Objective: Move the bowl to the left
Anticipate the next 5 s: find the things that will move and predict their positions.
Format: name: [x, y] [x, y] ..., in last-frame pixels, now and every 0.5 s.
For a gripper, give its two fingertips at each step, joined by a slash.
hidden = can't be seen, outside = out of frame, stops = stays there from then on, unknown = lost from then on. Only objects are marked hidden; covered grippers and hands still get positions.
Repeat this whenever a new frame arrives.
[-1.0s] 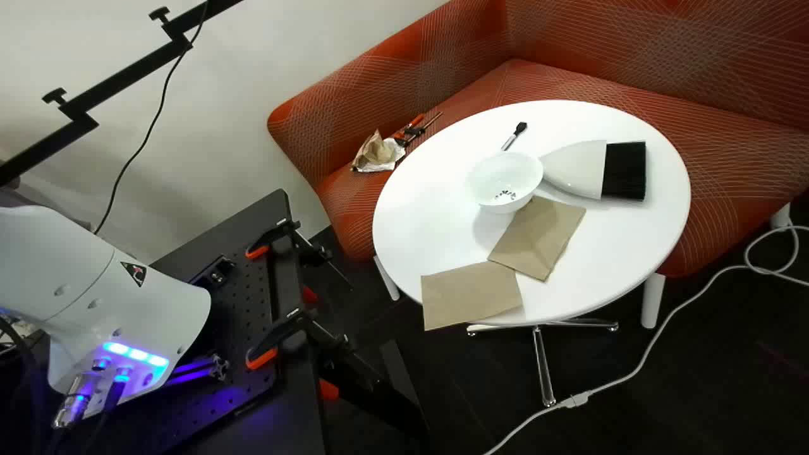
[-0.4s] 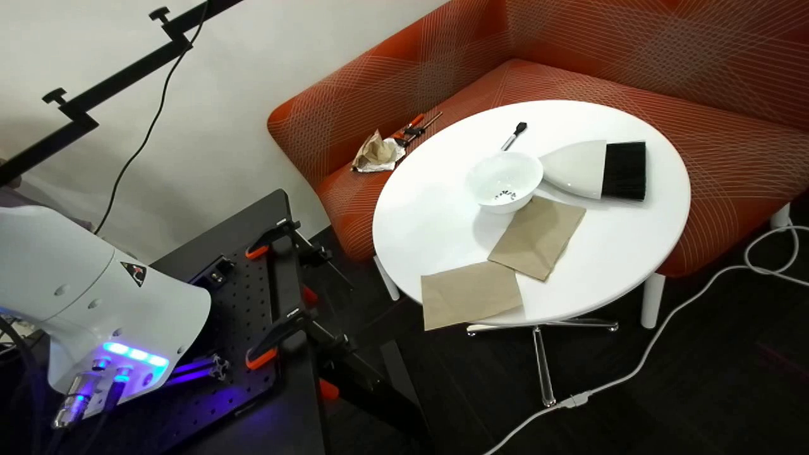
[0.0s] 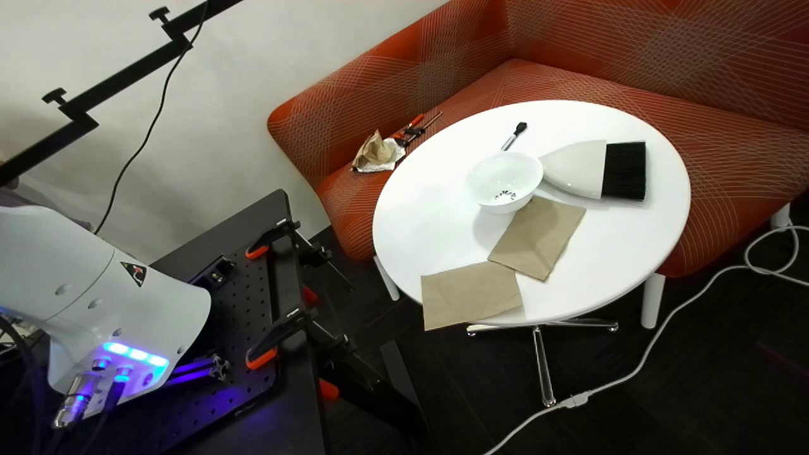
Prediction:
gripper: outside outside/[324, 13] [380, 58]/[372, 64] [416, 91]/[403, 94] [420, 95]/[406, 98] [434, 110]/[419, 110] [456, 136]/[439, 133] [464, 153]/[445, 150] [475, 163]/[456, 160] [487, 169]/[466, 165] [494, 182]/[479, 177]

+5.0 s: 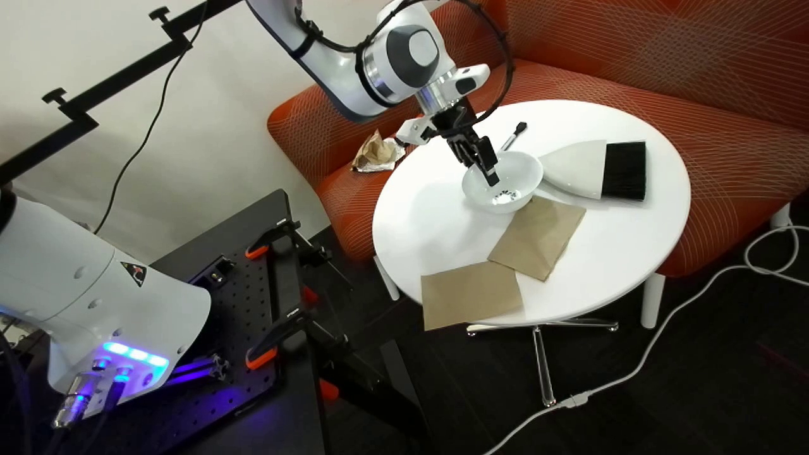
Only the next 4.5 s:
white bowl: [504, 182] [502, 186] [484, 183] [450, 173] [437, 158] [438, 147] [441, 145] stops
gripper: [494, 182]/[479, 177] [491, 179]/[488, 178] [472, 178]/[471, 177] [436, 168]/[435, 168] [423, 155]/[421, 156] [422, 145]/[420, 146] [428, 146]/[426, 147] [434, 141]/[423, 144] [441, 127]/[416, 134] [452, 110]/[425, 117]

